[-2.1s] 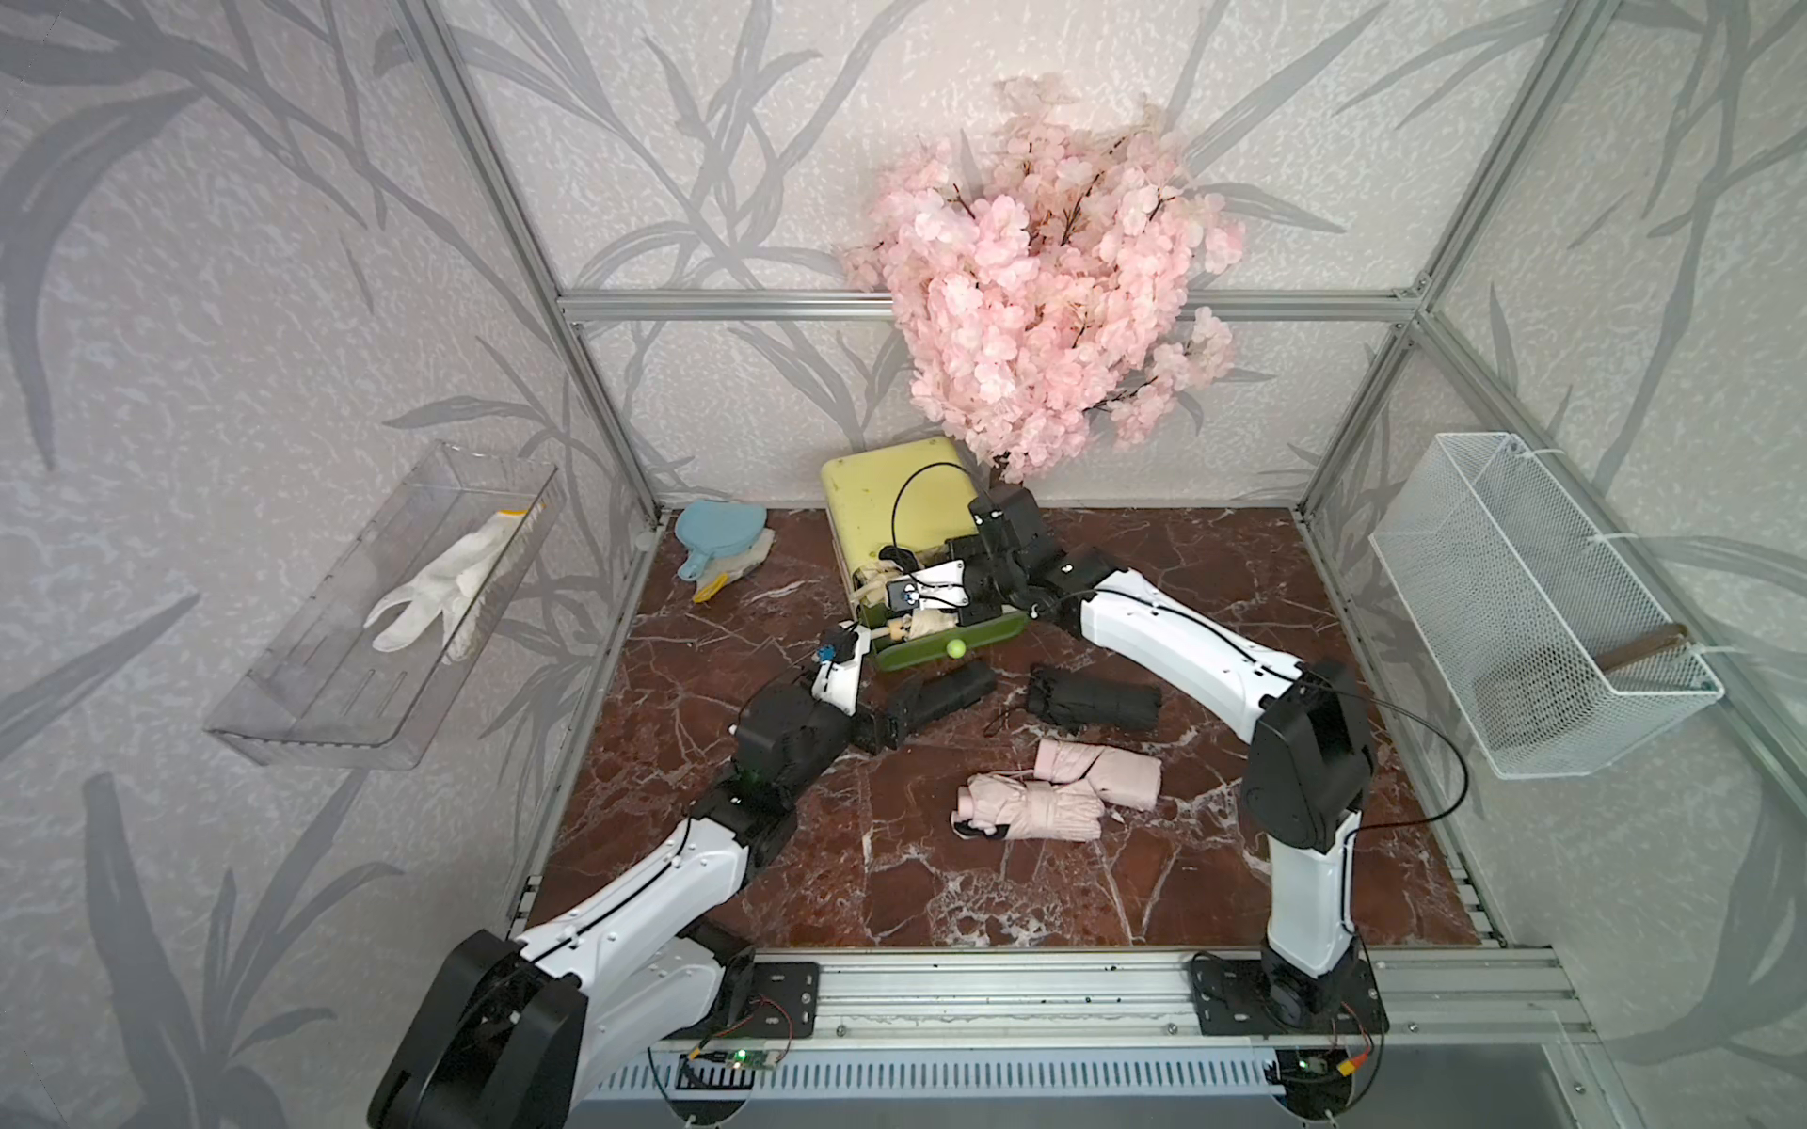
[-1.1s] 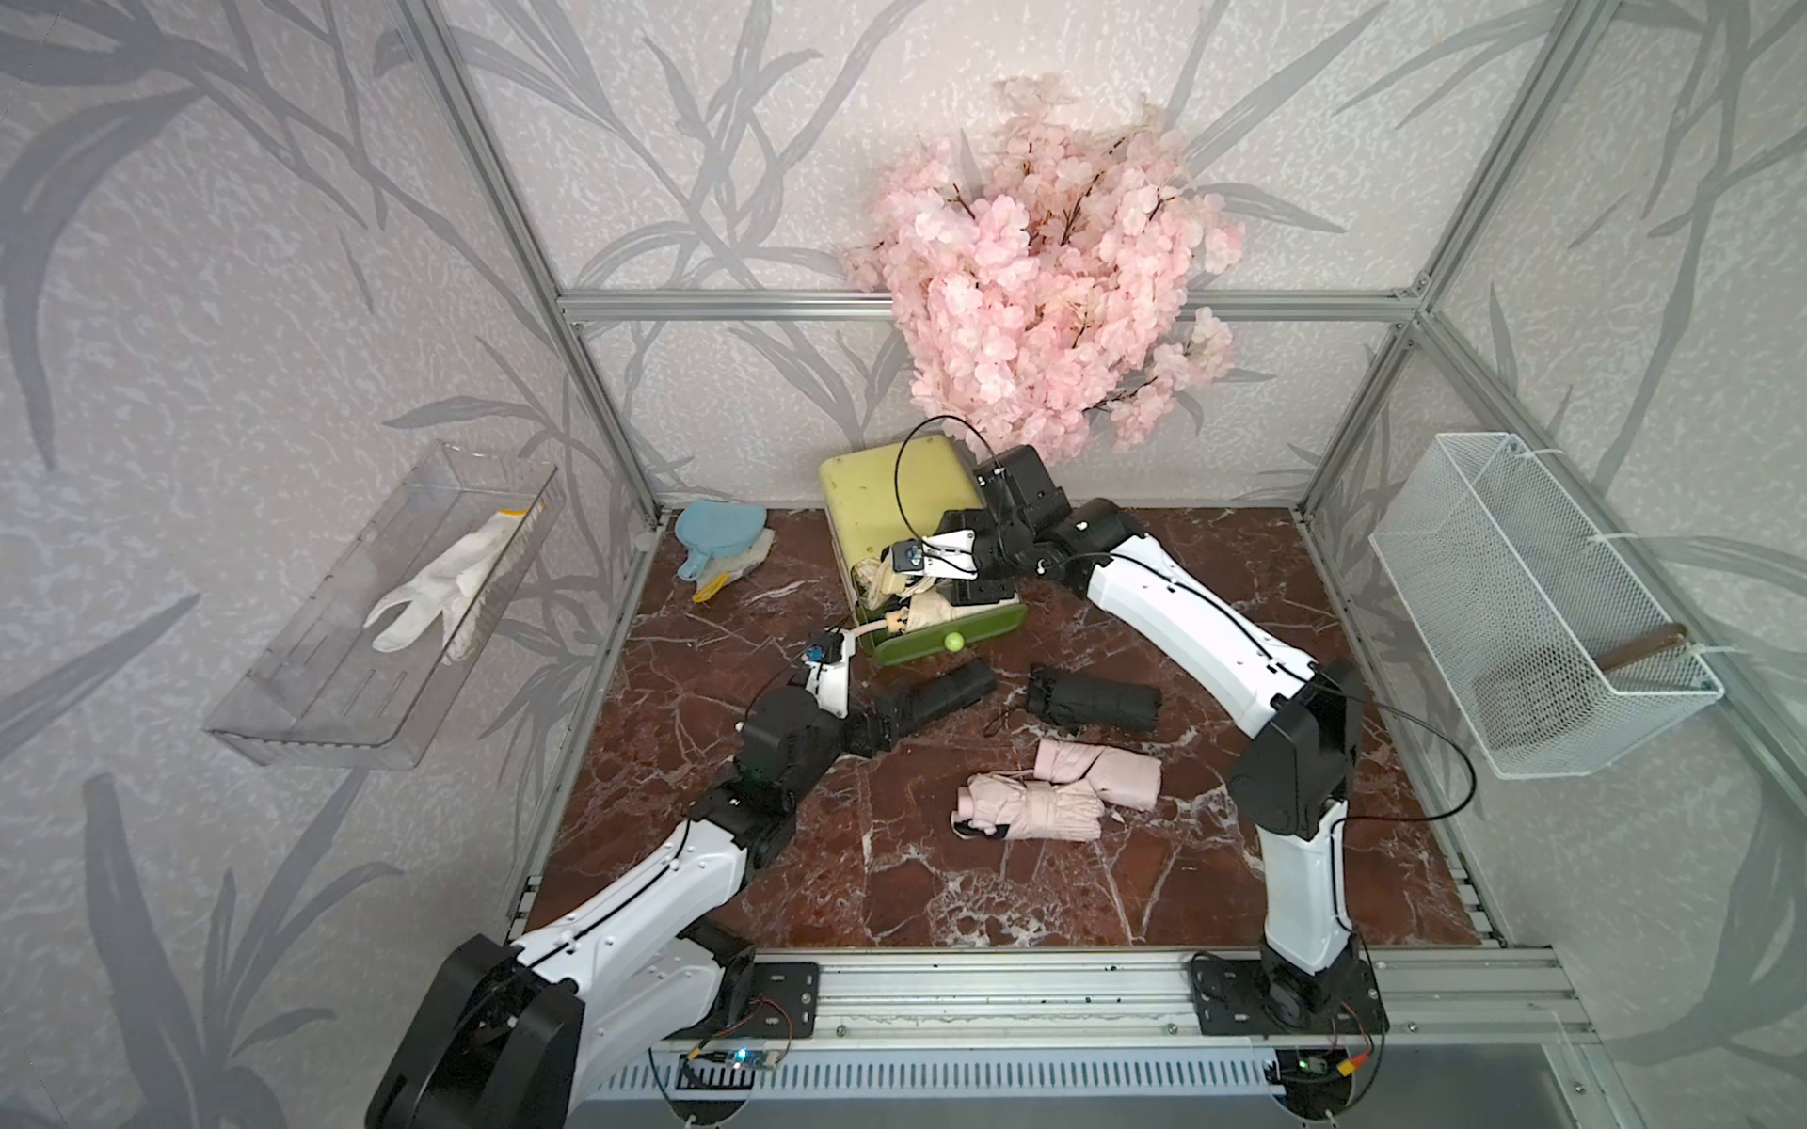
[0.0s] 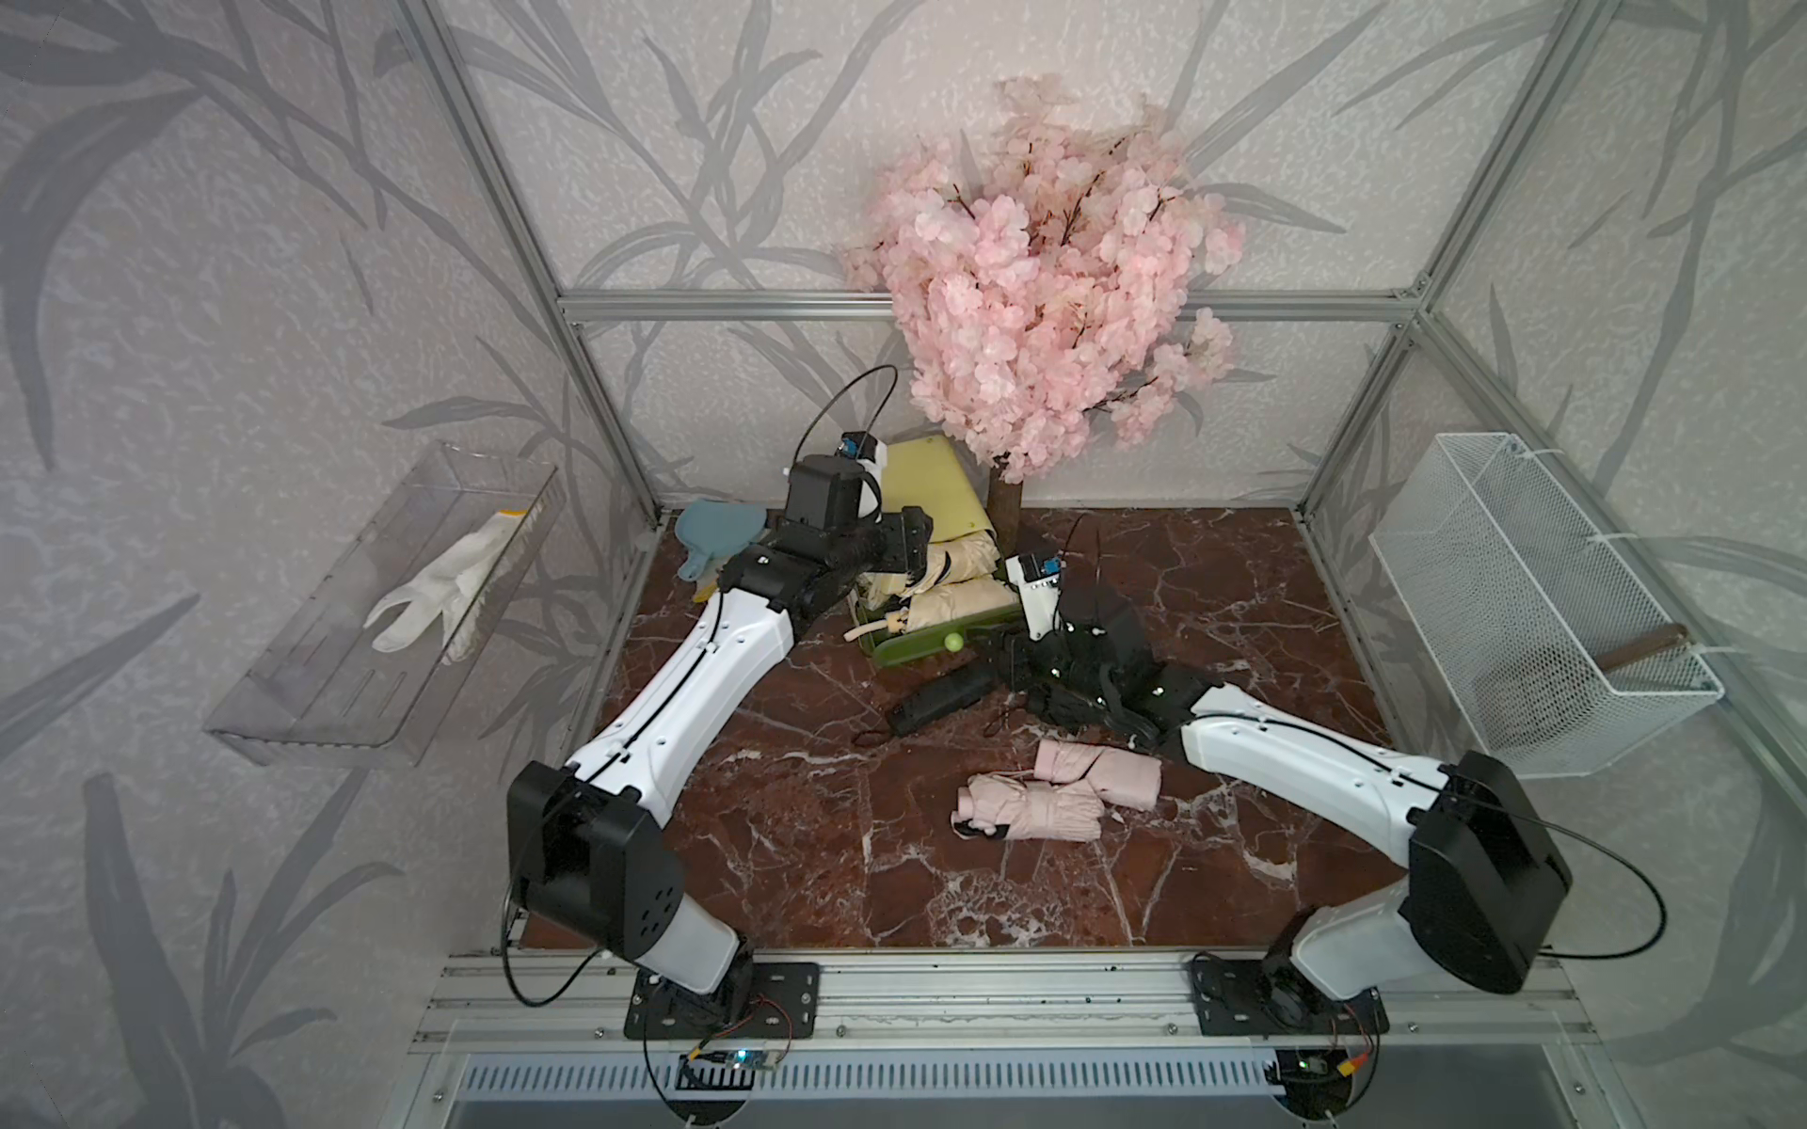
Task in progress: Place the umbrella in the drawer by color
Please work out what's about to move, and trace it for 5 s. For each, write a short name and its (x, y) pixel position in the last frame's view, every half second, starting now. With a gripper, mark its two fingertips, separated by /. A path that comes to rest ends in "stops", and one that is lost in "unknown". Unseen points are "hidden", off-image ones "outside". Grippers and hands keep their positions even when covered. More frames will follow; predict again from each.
robot's left gripper: (878, 523)/(929, 524) (878, 530)/(930, 531) (876, 530)/(928, 531) (876, 530)/(928, 531) (876, 530)/(928, 531) (871, 536)/(923, 533) (887, 528)/(934, 530) (913, 569)/(952, 577) (891, 573)/(928, 580) stops
robot's right gripper: (970, 632)/(1002, 621) (947, 636)/(978, 628) (946, 642)/(974, 636) (939, 642)/(961, 637) (941, 643)/(956, 640) stops

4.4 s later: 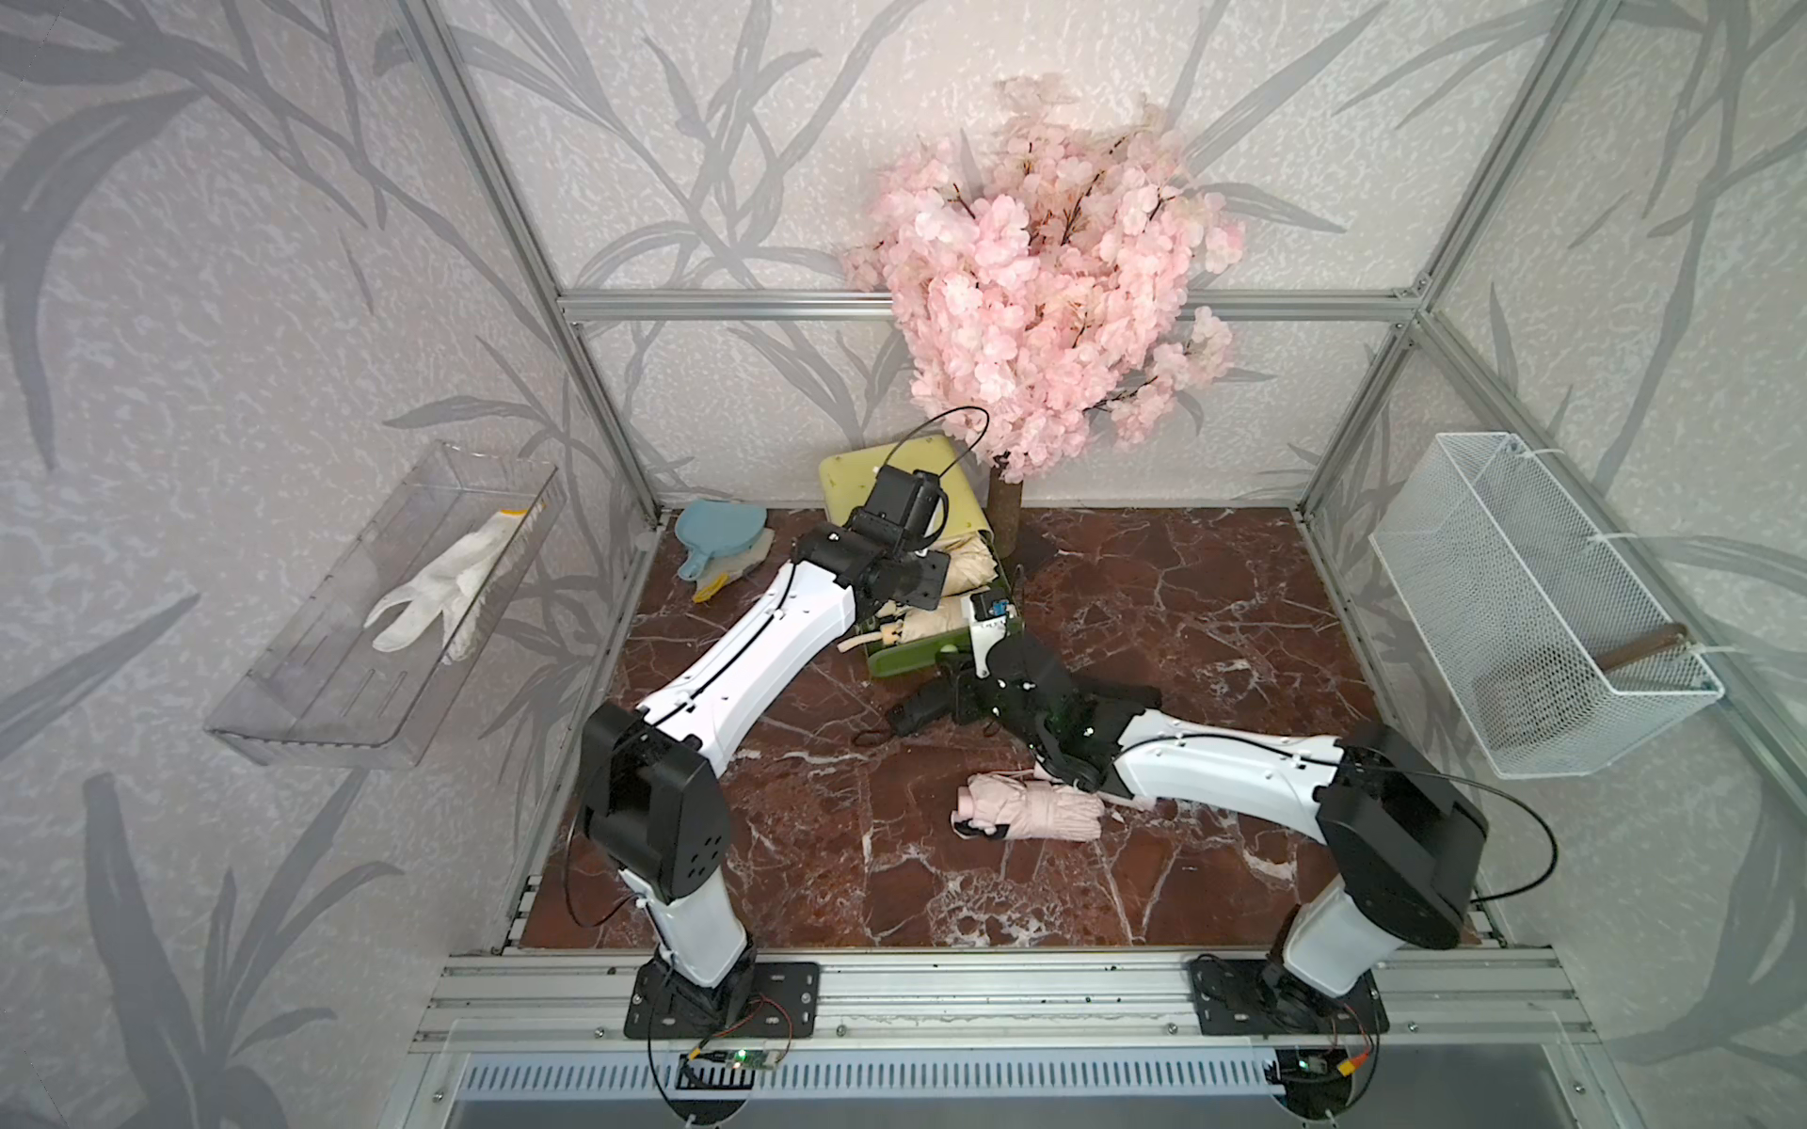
green top drawer: (935, 615) (932, 609) (929, 602) (927, 594) (926, 590) (923, 579) (917, 554) (912, 563) (918, 587) stops
beige umbrella with strap: (943, 615) (942, 609) (940, 602) (939, 596) (937, 591) (933, 578) hidden hidden (926, 587) stops
robot's left gripper: (894, 566)/(933, 577) (888, 570)/(927, 582) (865, 518)/(923, 524) (813, 450)/(867, 438) (839, 426)/(885, 410) (847, 447)/(886, 444) (861, 461)/(897, 469) (892, 471)/(929, 482) (902, 478)/(941, 484) (803, 555)/(849, 551) (815, 670)/(850, 663)
robot's right gripper: (937, 657)/(953, 652) (936, 655)/(951, 650) (939, 641)/(954, 637) (936, 633)/(951, 629) (941, 628)/(956, 625) (938, 616)/(952, 612) (928, 590)/(942, 587) (919, 601)/(933, 597) (934, 626)/(948, 621) stops

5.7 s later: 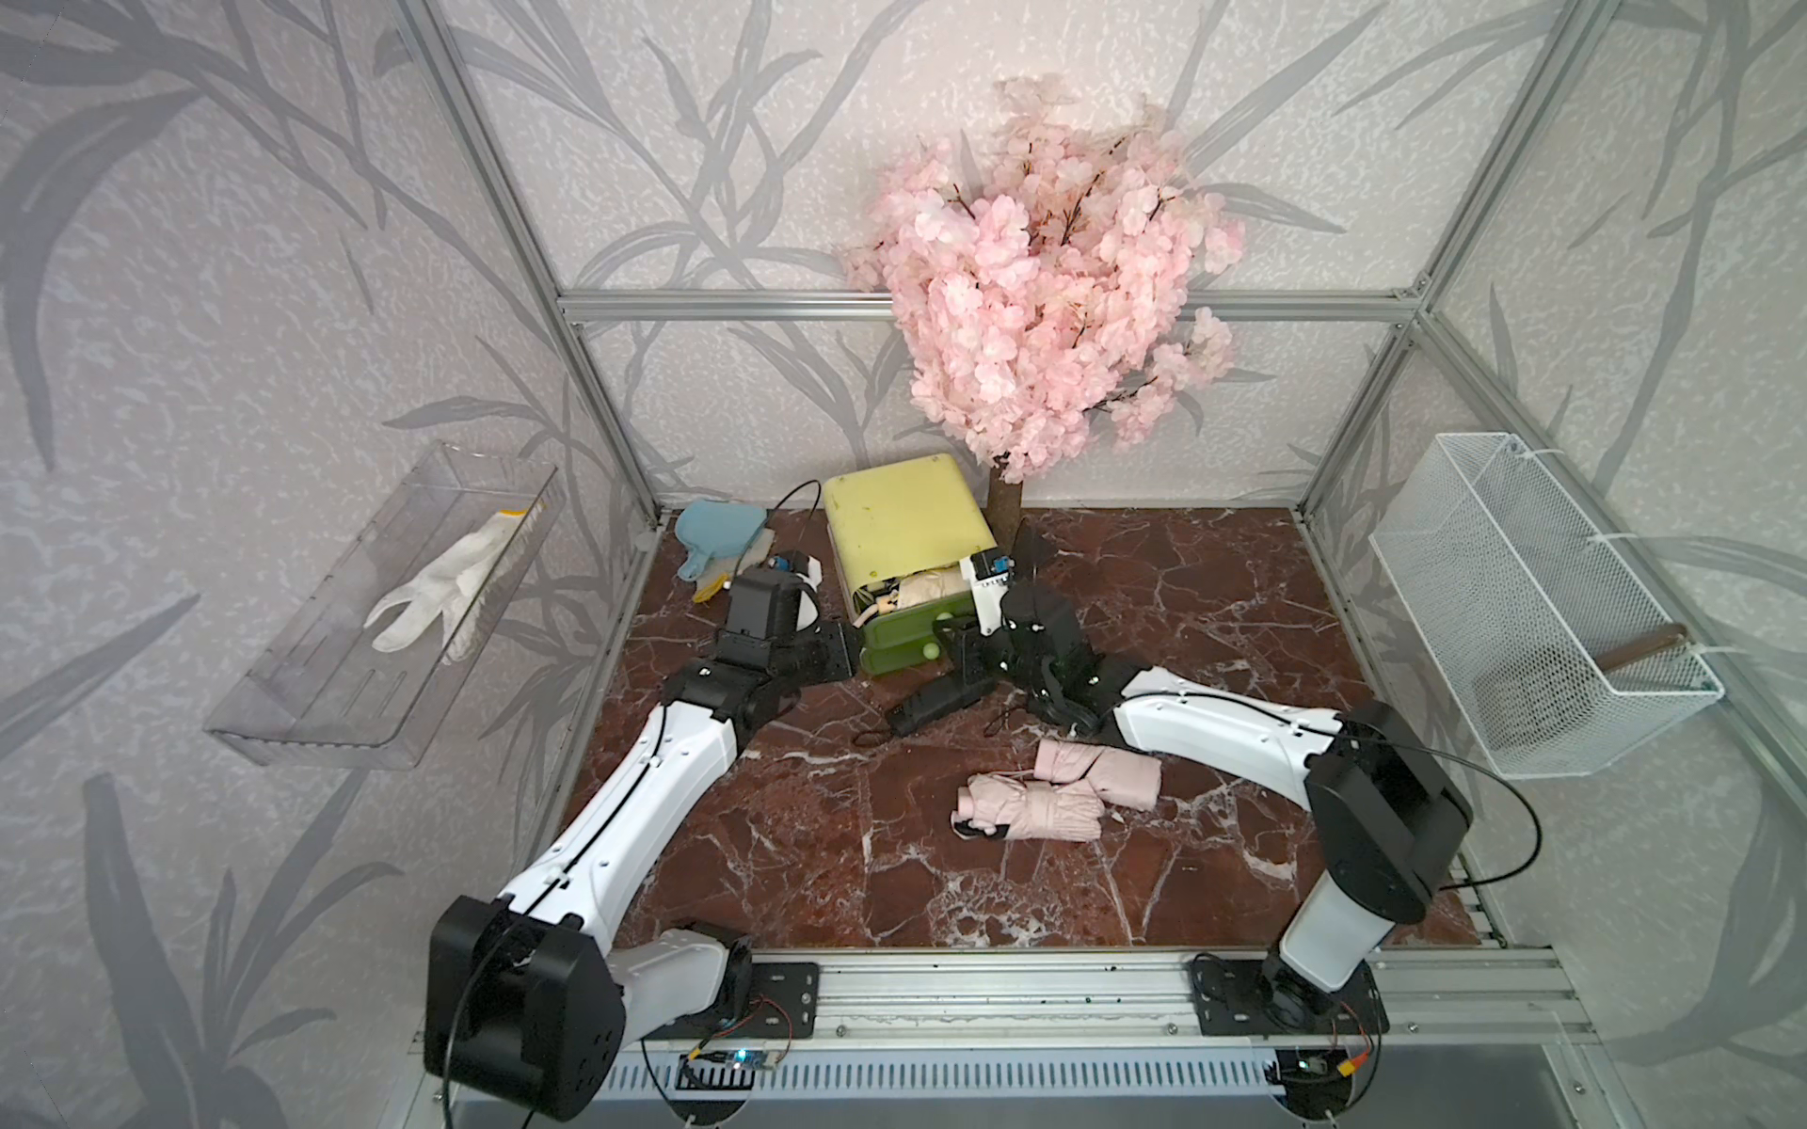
green top drawer: (918, 587) (918, 587) (918, 587) (919, 587) (922, 585) (923, 584) (923, 584) (920, 573) (914, 553) (910, 537) (909, 533)
robot's left gripper: (836, 641)/(861, 636) (858, 634)/(859, 634) (871, 584)/(872, 584) (910, 592)/(922, 592) (914, 587)/(935, 590) (908, 585)/(940, 589) (898, 578)/(932, 584) (819, 496)/(865, 491) stops
robot's right gripper: (934, 627)/(948, 622) (933, 627)/(948, 622) (933, 626)/(947, 622) (936, 627)/(950, 623) (940, 624)/(954, 620) (938, 624)/(952, 620) (938, 623)/(952, 619) (932, 619)/(945, 615) (926, 605)/(939, 601) (913, 584)/(927, 581) (908, 581)/(927, 576)

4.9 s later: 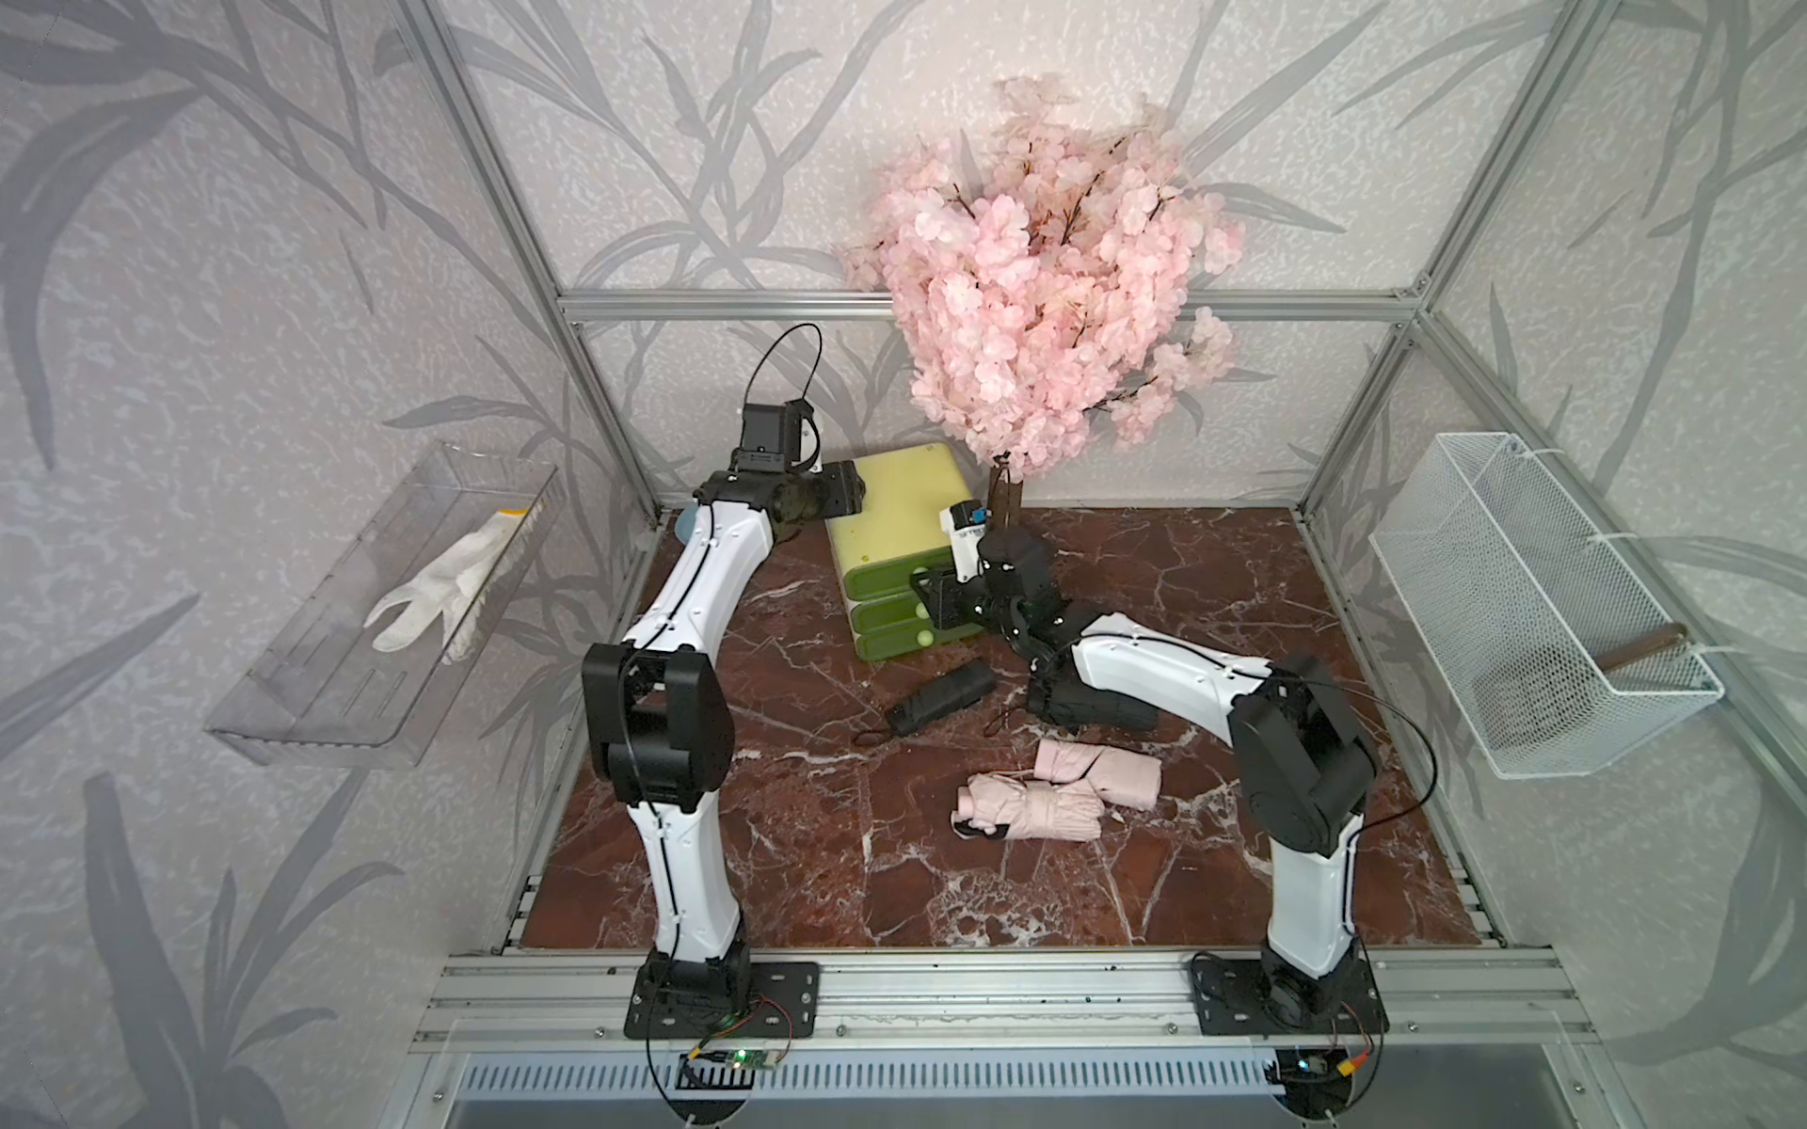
robot's right gripper: (911, 580)/(925, 577) (930, 603)/(952, 598) (923, 607)/(940, 603) (913, 604)/(931, 601) (910, 605)/(928, 601) (913, 618)/(932, 614) (908, 615)/(926, 611) (916, 618)/(921, 617) (908, 619)/(924, 615) (912, 606)/(931, 603) (914, 604)/(931, 602)

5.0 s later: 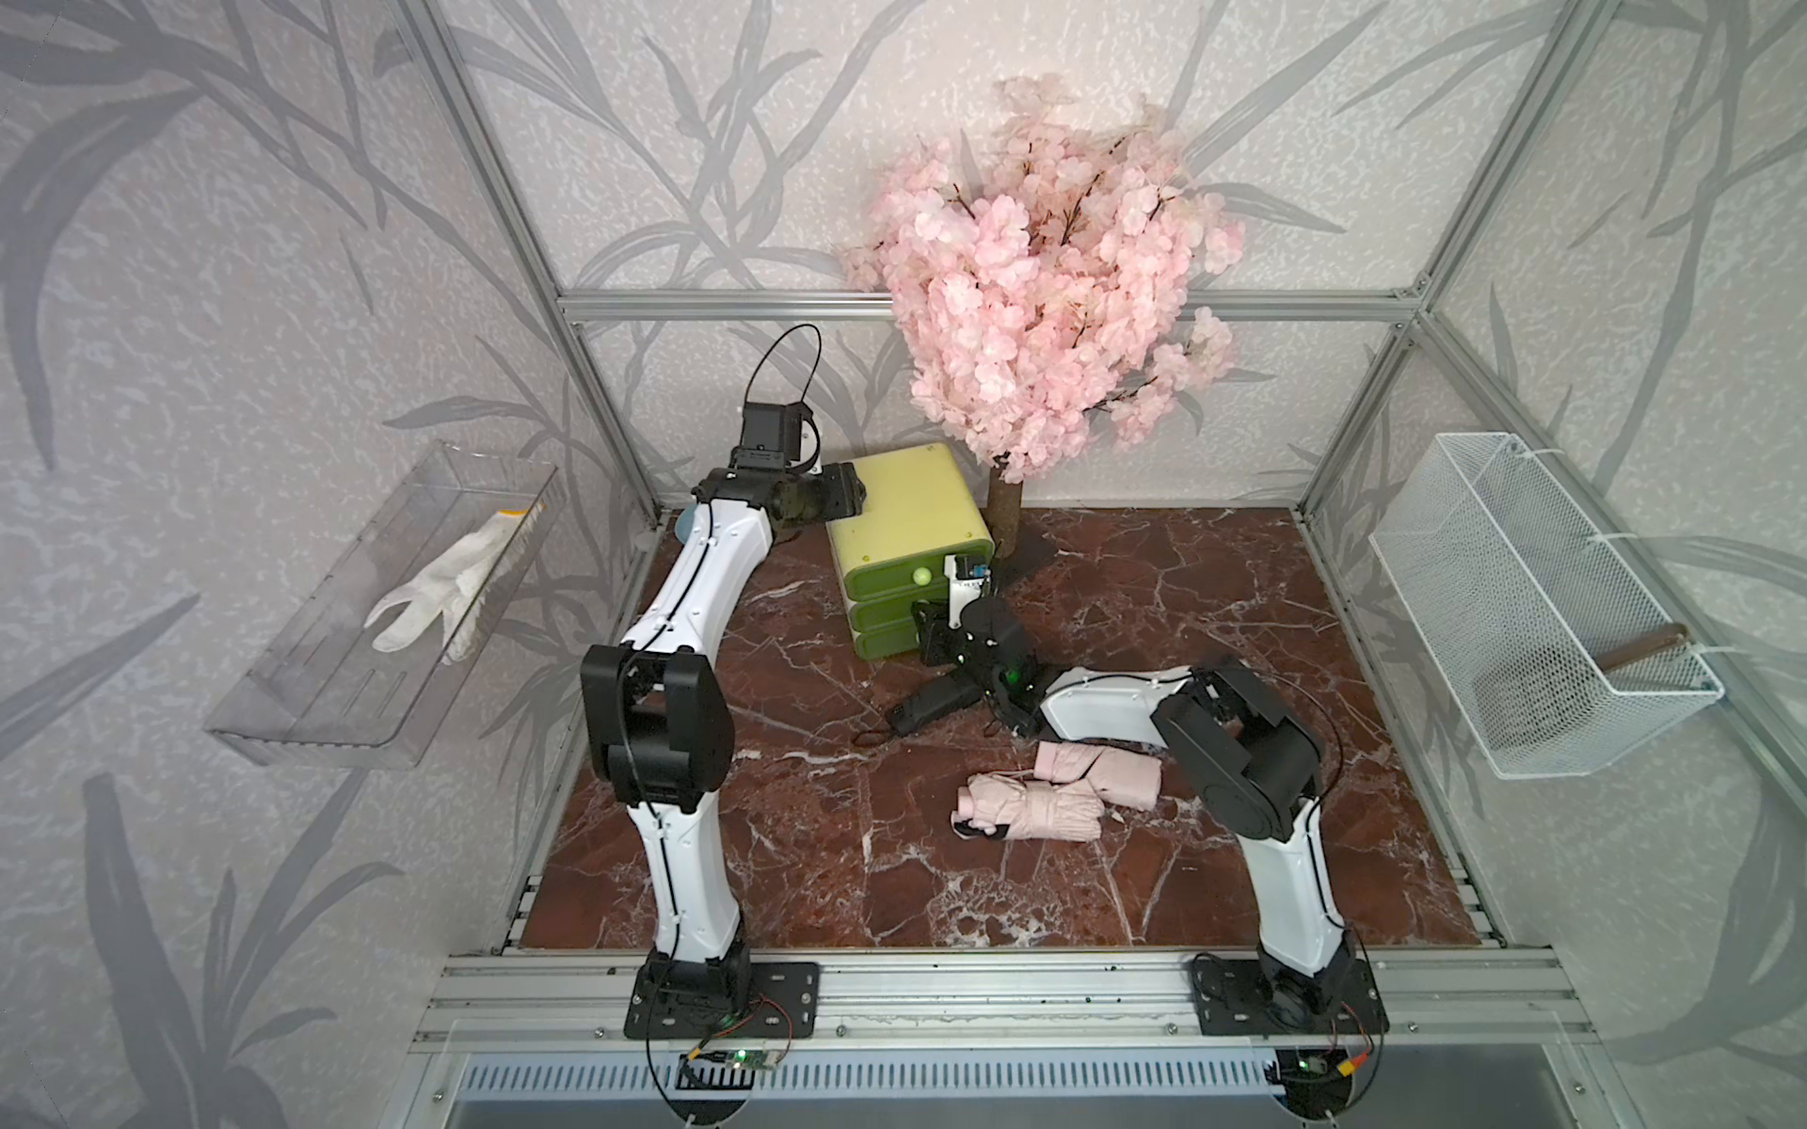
green middle drawer: (912, 570) (912, 570) (914, 579) (919, 609) (926, 632) stops
robot's left gripper: (825, 500)/(865, 492) (825, 500)/(865, 491) (825, 500)/(865, 492) (826, 501)/(866, 493) (826, 502)/(866, 493) (828, 505)/(868, 496) (827, 506)/(871, 498) (801, 554)/(850, 546) (782, 684)/(836, 683) (792, 710)/(843, 710) (787, 705)/(839, 710)
robot's right gripper: (914, 604)/(931, 602) (915, 604)/(929, 602) (917, 608)/(930, 606) (932, 641)/(946, 639) (936, 672)/(950, 669) (932, 689)/(955, 683) (956, 687)/(983, 677) (994, 751)/(1017, 719) (1039, 849)/(1041, 793) (1036, 842)/(1033, 787) (1035, 817)/(1033, 797)

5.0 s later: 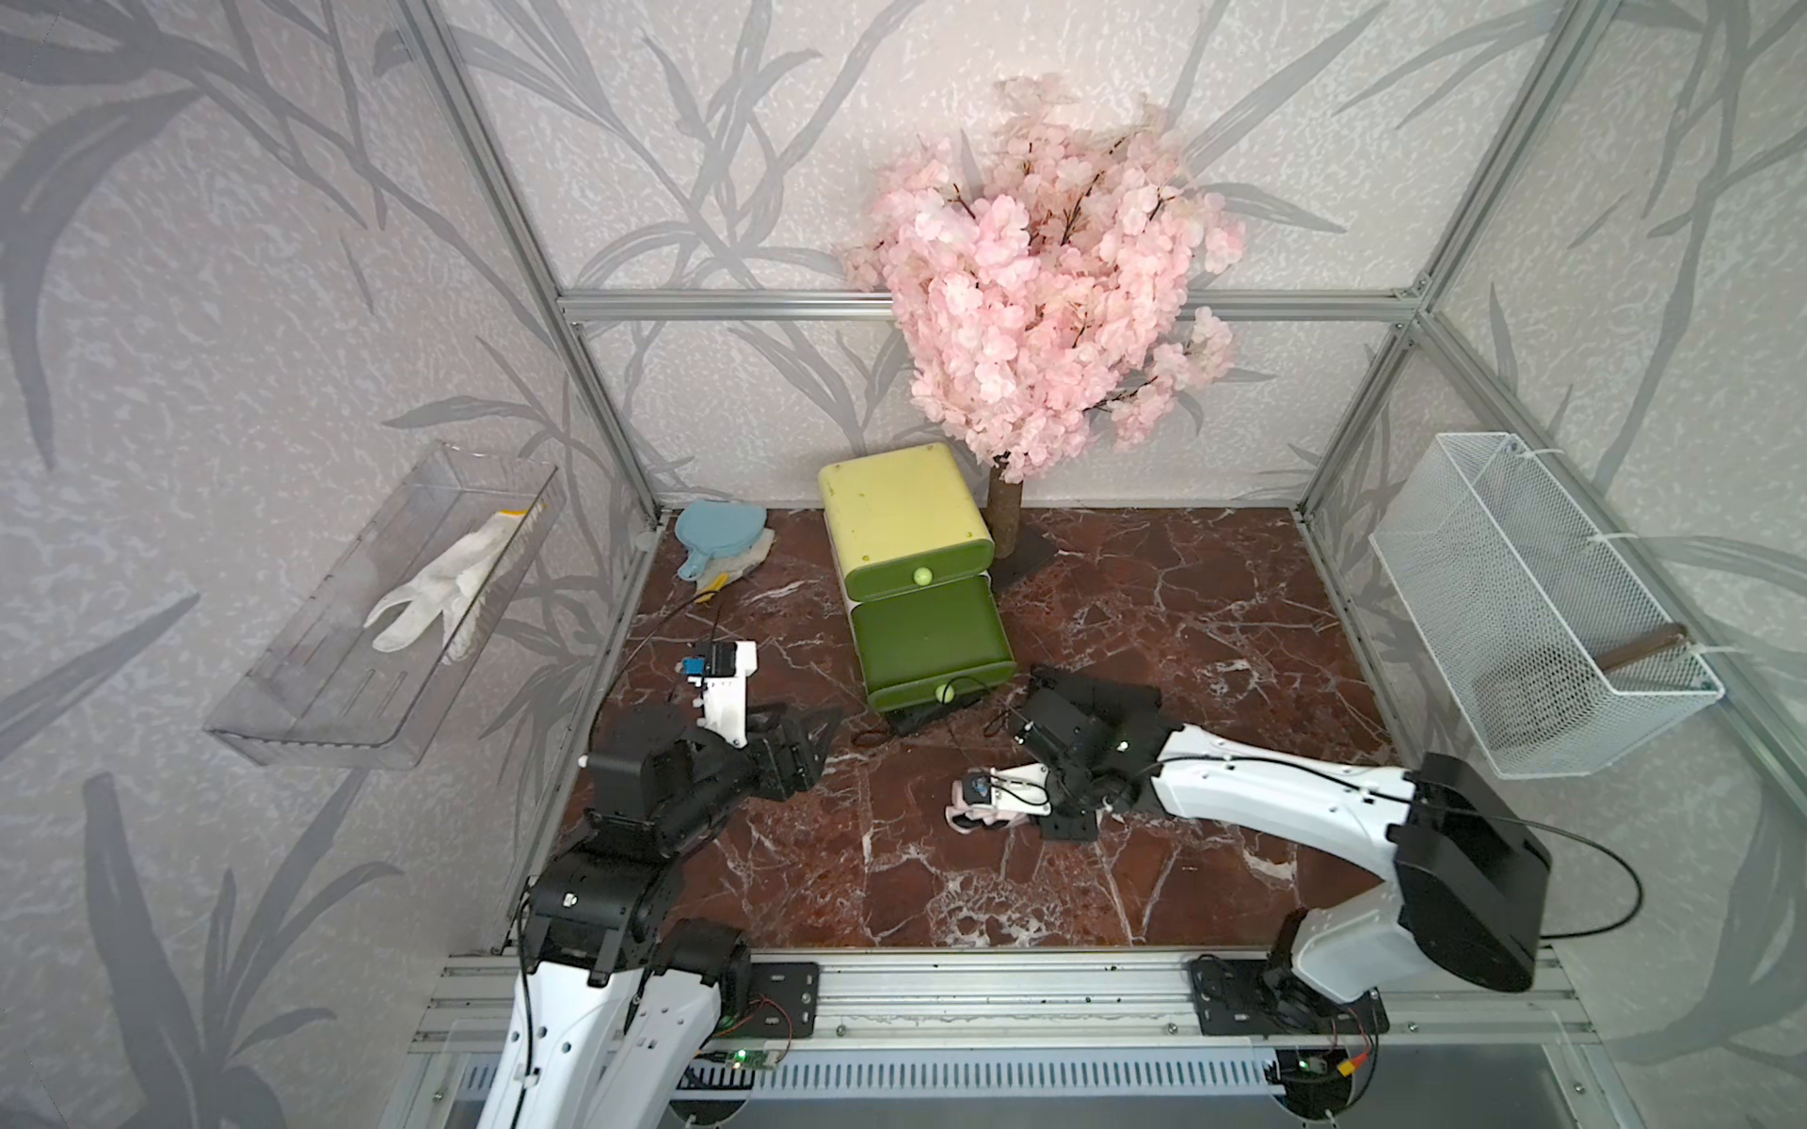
ruffled pink umbrella: (1022, 799) (960, 655) (935, 641) (929, 627) stops
sleeved pink umbrella: (1098, 771) (1098, 771) (1098, 771) (1098, 771) (1098, 771) (1098, 771) (1095, 770) (1090, 768) (1064, 721) (1012, 692) (954, 668)
robot's left gripper: (787, 705)/(839, 710) (786, 707)/(839, 712) (786, 709)/(839, 714) (788, 710)/(840, 714) (791, 710)/(843, 714) (810, 713)/(859, 718) (851, 723)/(892, 738) (847, 728)/(892, 743) (839, 727)/(886, 740) (829, 728)/(878, 739) (820, 727)/(871, 737)
robot's right gripper: (1035, 817)/(1033, 797) (970, 667)/(969, 644) (948, 658)/(941, 615) (943, 641)/(938, 585) (1036, 710)/(1045, 644) (1098, 792)/(1102, 731) (1106, 826)/(1114, 755) (1109, 798)/(1116, 745) (1090, 756)/(1094, 723) (988, 636)/(986, 603) (959, 652)/(948, 607)

